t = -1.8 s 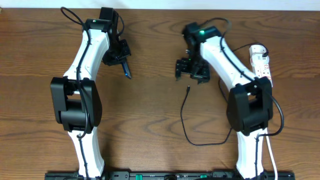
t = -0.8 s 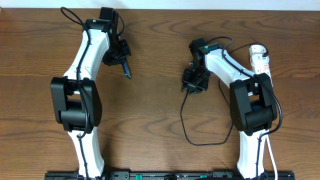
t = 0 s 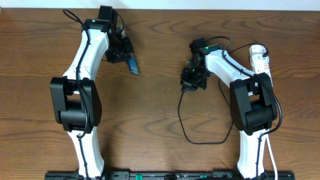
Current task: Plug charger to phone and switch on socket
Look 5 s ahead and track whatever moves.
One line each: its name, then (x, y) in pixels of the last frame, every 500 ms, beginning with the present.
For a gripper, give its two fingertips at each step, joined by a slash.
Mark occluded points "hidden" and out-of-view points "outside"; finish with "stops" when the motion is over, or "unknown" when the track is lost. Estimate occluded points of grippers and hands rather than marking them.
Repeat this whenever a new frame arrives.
blue Galaxy smartphone: (128, 51) (145, 36) (161, 20) (173, 12) (177, 13) (181, 15) stops
black charging cable: (215, 103) (213, 99) (211, 96) (209, 92) (206, 87) (202, 82) stops
robot's left gripper: (130, 57)/(131, 57) (162, 14)/(163, 14) (167, 9)/(167, 8) (171, 9)/(171, 9) (179, 13)/(179, 12) stops
robot's right gripper: (183, 90)/(183, 90) (180, 79)/(180, 79) (181, 71)/(181, 71) (180, 62)/(180, 62) (179, 52)/(179, 52) (179, 50)/(179, 50) stops

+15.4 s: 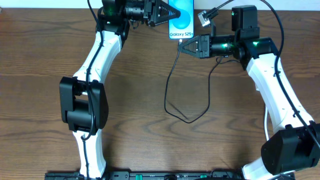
blue Galaxy smartphone: (181, 15) (181, 15) (177, 17) (165, 41) (159, 65) (159, 70) (158, 70) (158, 70) (162, 69) (181, 56) (185, 36)
black charging cable: (201, 82) (204, 85) (221, 104) (231, 115) (234, 116) (235, 119) (235, 119) (235, 119) (234, 118) (227, 115) (223, 108)
robot's left gripper: (180, 14)/(180, 14) (180, 15)/(180, 14) (176, 12)/(176, 12) (162, 46)/(163, 45) (159, 71)/(160, 70) (159, 74)/(159, 74) (158, 74)/(159, 74) (158, 74)/(159, 74) (159, 74)/(159, 74) (179, 54)/(180, 54) (183, 36)/(184, 35)
robot's right gripper: (180, 48)/(180, 48) (181, 52)/(181, 52) (200, 83)/(200, 83) (205, 103)/(205, 103) (208, 108)/(209, 108) (200, 117)/(215, 118) (200, 121)/(206, 122) (205, 119)/(207, 119) (205, 118)/(205, 118) (194, 115)/(194, 115) (188, 100)/(188, 100)

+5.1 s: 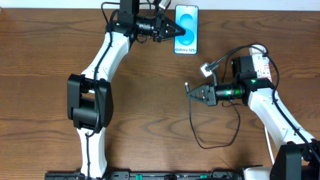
blue Galaxy smartphone: (186, 30) (193, 31) (198, 32) stops
black charging cable: (222, 106) (219, 102) (217, 98) (217, 96) stops
robot's left gripper: (185, 31)/(185, 31) (187, 29)/(187, 29) (196, 34)/(196, 34) stops
robot's right gripper: (187, 94)/(187, 94) (191, 81)/(191, 81) (192, 75)/(192, 75) (193, 73)/(193, 73) (193, 71)/(193, 71) (192, 72)/(192, 72) stops

